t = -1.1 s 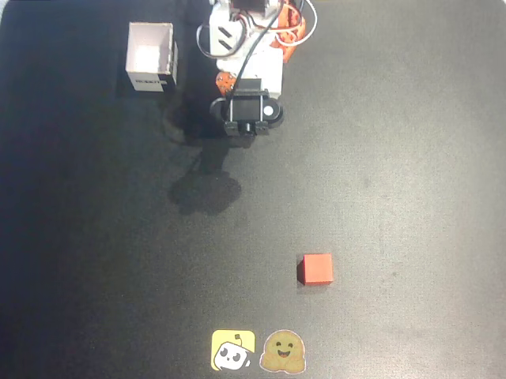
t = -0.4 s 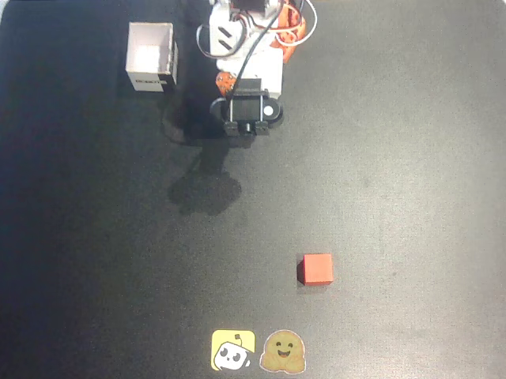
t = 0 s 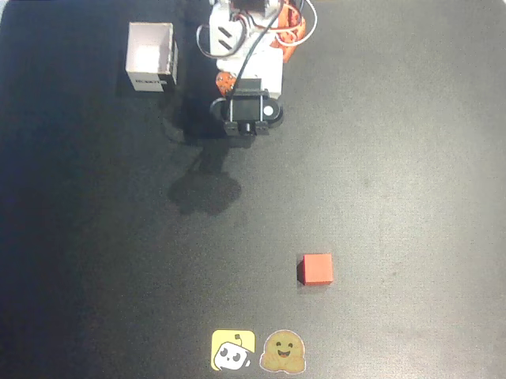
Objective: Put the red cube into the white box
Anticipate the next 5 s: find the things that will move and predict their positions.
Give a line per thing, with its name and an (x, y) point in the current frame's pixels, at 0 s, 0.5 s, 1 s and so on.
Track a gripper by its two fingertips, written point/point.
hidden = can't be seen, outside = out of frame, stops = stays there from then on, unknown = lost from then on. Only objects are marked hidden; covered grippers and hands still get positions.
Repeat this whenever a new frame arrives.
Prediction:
red cube: (317, 269) (317, 269) (317, 269) (317, 269) (317, 269) (317, 269) (316, 269) (303, 261) (239, 196) (180, 126) (150, 39)
gripper: (243, 138)/(243, 137) (243, 138)/(243, 137) (253, 142)/(253, 142) (276, 188)/(275, 188) (341, 263)/(339, 242) (337, 287)/(336, 249) (333, 294)/(333, 264) (322, 299)/(323, 284) (266, 262)/(275, 249) (156, 128)/(172, 123) (123, 42)/(140, 41)

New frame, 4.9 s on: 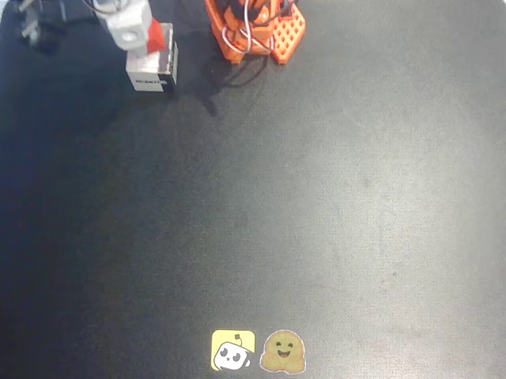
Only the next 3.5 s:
red cube: (150, 38) (150, 50) (149, 57) stops
gripper: (123, 46)/(139, 44) (125, 41)/(150, 37) (105, 47)/(107, 46) (163, 140)/(163, 140) (234, 137)/(234, 137) (244, 156)/(244, 156) (247, 139)/(247, 138) (248, 138)/(248, 138)

